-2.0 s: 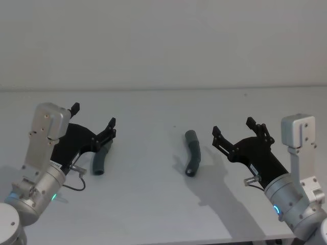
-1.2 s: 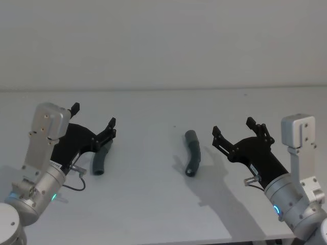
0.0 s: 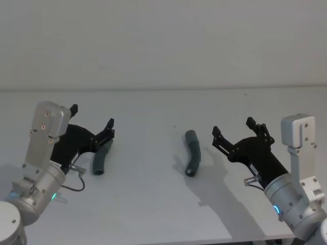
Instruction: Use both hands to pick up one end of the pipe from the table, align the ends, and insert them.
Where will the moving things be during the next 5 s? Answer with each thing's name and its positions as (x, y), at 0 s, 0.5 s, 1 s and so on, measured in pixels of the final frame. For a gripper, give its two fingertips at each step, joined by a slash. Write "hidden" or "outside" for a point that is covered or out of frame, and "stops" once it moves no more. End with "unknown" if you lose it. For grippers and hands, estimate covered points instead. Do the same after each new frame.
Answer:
robot's left gripper: (77, 106)/(111, 120) (73, 116)/(106, 128) (77, 132)/(110, 143) (78, 142)/(111, 151) (83, 143)/(114, 150) (87, 142)/(118, 147) (88, 140)/(118, 145) (90, 140)/(121, 144) (89, 141)/(119, 145) (91, 141)/(121, 146) (90, 143)/(121, 147)

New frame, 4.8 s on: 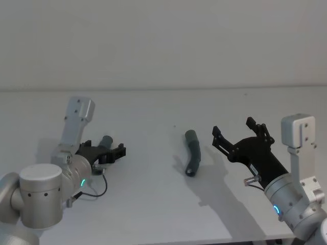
robot's left gripper: (91, 142)/(121, 146) (91, 144)/(121, 148) (99, 146)/(115, 148) (101, 147)/(112, 148) stops
robot's right gripper: (215, 128)/(248, 118) (215, 128)/(248, 118) (215, 128)/(248, 118) (215, 128)/(248, 118) (214, 130)/(247, 120) (206, 136)/(236, 126) (196, 140)/(223, 127) (196, 138)/(223, 125) (191, 137)/(218, 126) (188, 137)/(215, 128) (189, 138)/(217, 130)

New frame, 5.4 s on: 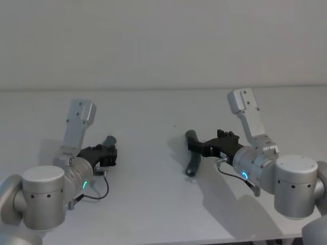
robot's right gripper: (190, 139)/(218, 131) (191, 137)/(219, 129) (188, 138)/(216, 130) (179, 141)/(207, 133) (180, 141)/(208, 133) (181, 146)/(208, 137) (182, 148)/(209, 139) (186, 147)/(205, 141) (192, 146)/(200, 143) stops

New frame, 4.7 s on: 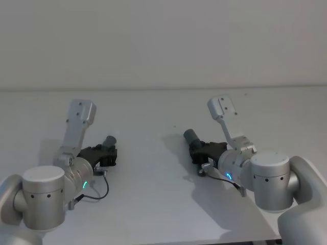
gray hose with white connector: (104, 154) (105, 146) (107, 137) (113, 130) (121, 132) (126, 138) (128, 145) (130, 150) (132, 153) (134, 156) (134, 157)
gray corrugated hose: (198, 152) (195, 150) (193, 149) (191, 149) (193, 154) (195, 158) (199, 158) (201, 159) stops
robot's left gripper: (102, 147)/(112, 148) (103, 144)/(113, 146) (105, 129)/(115, 132) (115, 121)/(124, 125) (124, 123)/(132, 130) (130, 132)/(136, 140) (131, 138)/(137, 147) (134, 143)/(138, 153) (137, 146)/(141, 156) (138, 149)/(142, 159) (138, 151)/(142, 161)
robot's right gripper: (192, 146)/(199, 144) (191, 146)/(198, 144) (185, 143)/(191, 140) (181, 144)/(187, 139) (181, 151)/(185, 145) (183, 158)/(186, 150) (188, 158)/(191, 150) (189, 158)/(192, 150) (187, 161)/(190, 152) stops

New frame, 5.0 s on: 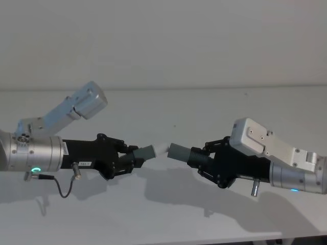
gray hose with white connector: (134, 157) (134, 156) (133, 155) (132, 156) (133, 157) (135, 158) (134, 160) (133, 162) (130, 162) (130, 163) (131, 165)
gray corrugated hose: (202, 160) (203, 159) (203, 162) (203, 163) (202, 163) (202, 162) (200, 162) (199, 161) (198, 165) (197, 170) (196, 164)
robot's left gripper: (138, 151)/(142, 161) (138, 150)/(143, 160) (138, 148)/(142, 158) (136, 150)/(140, 160) (137, 152)/(141, 162) (139, 152)/(143, 162) (140, 154)/(144, 164) (138, 156)/(142, 166) (136, 155)/(139, 166) (136, 157)/(138, 167) (138, 158)/(140, 169)
robot's right gripper: (189, 161)/(192, 152) (191, 161)/(193, 152) (190, 164)/(193, 155) (191, 165)/(193, 156) (191, 164)/(193, 155) (189, 164)/(192, 155) (188, 163)/(190, 154) (186, 163)/(189, 153) (185, 168)/(187, 158) (184, 176)/(185, 166) (183, 170)/(184, 160)

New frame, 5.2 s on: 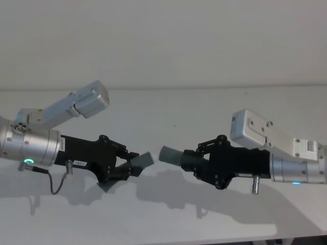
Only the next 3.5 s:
gray corrugated hose: (195, 161) (197, 158) (197, 162) (198, 165) (198, 164) (198, 163) (195, 168) (194, 170)
robot's left gripper: (139, 159)/(141, 170) (138, 159)/(139, 170) (136, 158)/(137, 169) (136, 159)/(137, 170) (137, 163)/(137, 174) stops
robot's right gripper: (183, 165)/(184, 155) (185, 162)/(187, 152) (185, 166)/(186, 157) (185, 169)/(186, 159) (186, 168)/(187, 158) (185, 167)/(186, 157) (183, 173)/(183, 162) (182, 177)/(182, 167)

